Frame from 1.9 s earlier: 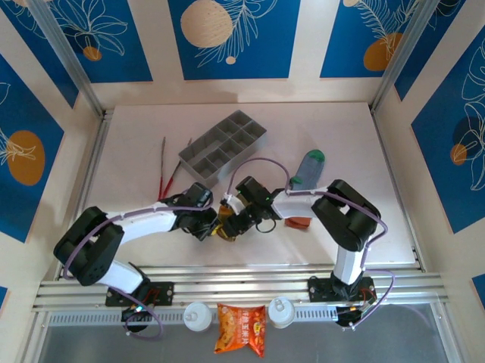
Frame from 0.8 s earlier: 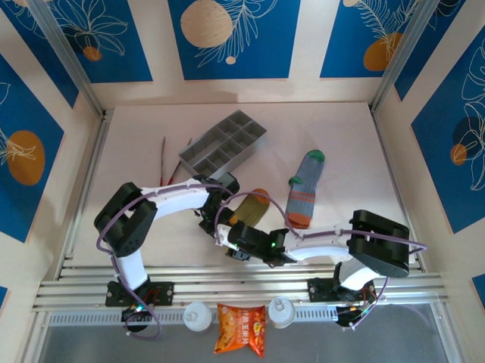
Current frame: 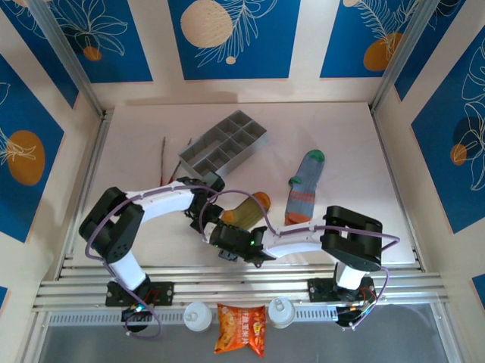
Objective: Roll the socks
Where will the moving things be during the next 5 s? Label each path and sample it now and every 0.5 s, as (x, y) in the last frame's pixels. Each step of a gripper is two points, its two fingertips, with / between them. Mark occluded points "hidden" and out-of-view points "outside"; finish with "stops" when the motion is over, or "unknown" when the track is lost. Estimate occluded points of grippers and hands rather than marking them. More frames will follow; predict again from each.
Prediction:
robot's left gripper: (218, 234)/(219, 233) (203, 241)/(215, 225) (199, 230)/(211, 210) (204, 230)/(213, 218) (212, 229)/(221, 218) (221, 226)/(226, 220) (226, 226)/(228, 225) (228, 233)/(229, 232) (228, 233)/(229, 232) (223, 233)/(226, 229) (206, 236)/(221, 214)
robot's right gripper: (227, 239)/(227, 238) (222, 237)/(223, 236) (221, 235)/(222, 234) (225, 233)/(226, 232) (231, 229)/(231, 229) (233, 228)/(234, 228) (230, 232)/(235, 229) (241, 240)/(248, 228) (236, 240)/(241, 228) (232, 236)/(233, 235) (227, 234)/(228, 233)

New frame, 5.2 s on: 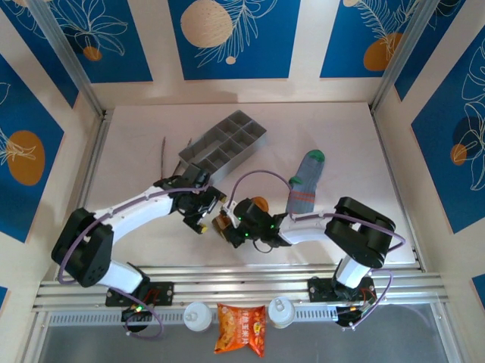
olive and orange socks: (240, 219) (240, 219) (241, 218) (236, 219) (227, 223) (232, 228) (234, 227) (234, 227) (234, 228) (231, 230) (230, 230)
robot's left gripper: (207, 225)/(222, 203) (207, 226)/(216, 215) (217, 224)/(226, 216) (227, 221)/(227, 221) (206, 237)/(207, 236) (212, 240)/(214, 238) (213, 239)/(215, 238) (213, 239)/(215, 237) (205, 242)/(221, 223) (207, 225)/(219, 211) (201, 234)/(212, 225)
robot's right gripper: (227, 233)/(228, 233) (229, 231)/(230, 231) (231, 230)/(232, 230) (232, 229)/(233, 229) (214, 242)/(217, 237) (228, 249)/(231, 235) (223, 248)/(228, 234) (224, 242)/(224, 241) (226, 243)/(227, 242) (222, 243)/(223, 242) (219, 243)/(220, 242)

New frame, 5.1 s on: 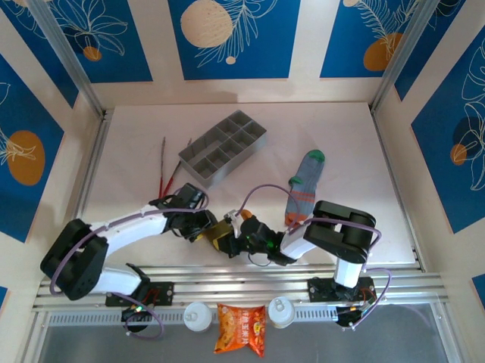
robot's left gripper: (203, 234)/(214, 225) (205, 235)/(216, 228) (205, 235)/(210, 232) (205, 247)/(209, 244) (206, 248)/(210, 245) (206, 247)/(210, 245) (204, 246)/(208, 243) (203, 241)/(219, 221) (202, 225)/(215, 211) (205, 234)/(217, 225) (214, 239)/(223, 233)
robot's right gripper: (219, 243)/(220, 242) (219, 241)/(220, 240) (214, 242)/(215, 241) (222, 256)/(227, 246) (228, 257)/(233, 243) (219, 255)/(223, 241) (220, 247)/(220, 246) (220, 247)/(222, 245) (221, 246)/(222, 244) stops

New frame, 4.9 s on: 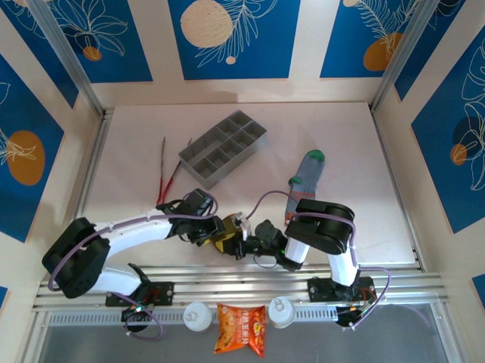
olive and orange socks: (228, 234) (228, 237) (229, 235) (230, 235) (230, 235) (230, 235) (230, 235) (232, 233) (234, 228) (236, 227) (239, 226)
robot's left gripper: (212, 239)/(222, 232) (214, 239)/(221, 236) (214, 238)/(220, 236) (215, 238)/(221, 236) (216, 238)/(222, 236) (216, 238)/(222, 236) (216, 238)/(222, 236) (217, 236)/(226, 232) (215, 220)/(236, 205) (212, 233)/(226, 223) (228, 232)/(237, 225)
robot's right gripper: (221, 243)/(222, 242) (217, 246)/(222, 241) (238, 248)/(245, 240) (231, 244)/(240, 238) (227, 246)/(238, 248) (223, 243)/(232, 247) (225, 241)/(228, 244) (231, 240)/(231, 240) (238, 239)/(238, 239) (239, 236)/(239, 236) (238, 235)/(238, 235)

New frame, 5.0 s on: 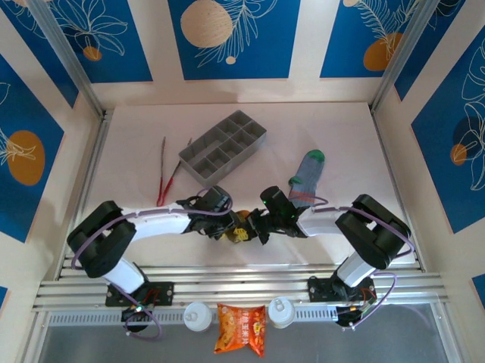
olive and orange socks: (239, 226) (230, 226) (231, 230) (231, 234) (231, 237) (232, 235) (232, 232) (235, 228) (238, 225) (239, 225) (226, 232)
robot's left gripper: (228, 232)/(237, 225) (219, 229)/(221, 228) (217, 235)/(220, 233) (219, 235)/(222, 234) (219, 236)/(222, 235) (220, 236)/(223, 235) (221, 235)/(225, 234) (215, 232)/(238, 219) (212, 230)/(228, 219) (231, 228)/(240, 221) (221, 226)/(223, 225)
robot's right gripper: (238, 235)/(238, 235) (230, 229)/(239, 235) (240, 233)/(250, 236) (232, 234)/(239, 243) (223, 239)/(229, 248) (224, 238)/(229, 245) (230, 240)/(230, 240) (238, 239)/(238, 239) (242, 233)/(242, 233) (242, 232)/(242, 232) (234, 222)/(238, 226)

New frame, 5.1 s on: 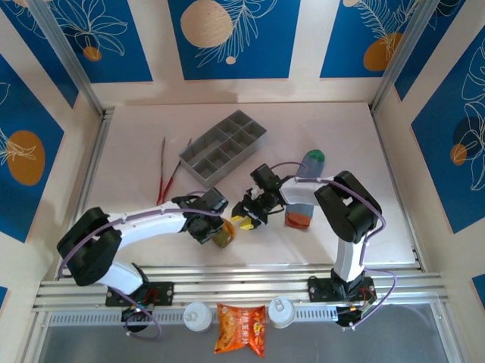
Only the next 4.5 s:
olive and orange socks: (223, 233) (222, 234) (221, 233) (222, 232) (225, 230) (227, 228) (229, 227) (230, 228) (227, 222) (218, 206)
robot's left gripper: (213, 233)/(216, 231) (215, 234)/(217, 233) (217, 235)/(220, 234) (217, 236)/(220, 235) (211, 237)/(227, 230) (219, 223)/(242, 210) (219, 226)/(237, 222) (220, 227)/(232, 225) (219, 231)/(224, 229) (213, 209)/(218, 206)
robot's right gripper: (233, 221)/(240, 226) (243, 238)/(252, 238) (231, 237)/(243, 241) (223, 234)/(230, 238) (228, 237)/(228, 237) (230, 232)/(230, 232) (230, 232)/(230, 232) (230, 233)/(230, 233) (236, 231)/(245, 238) (270, 209)/(276, 214)

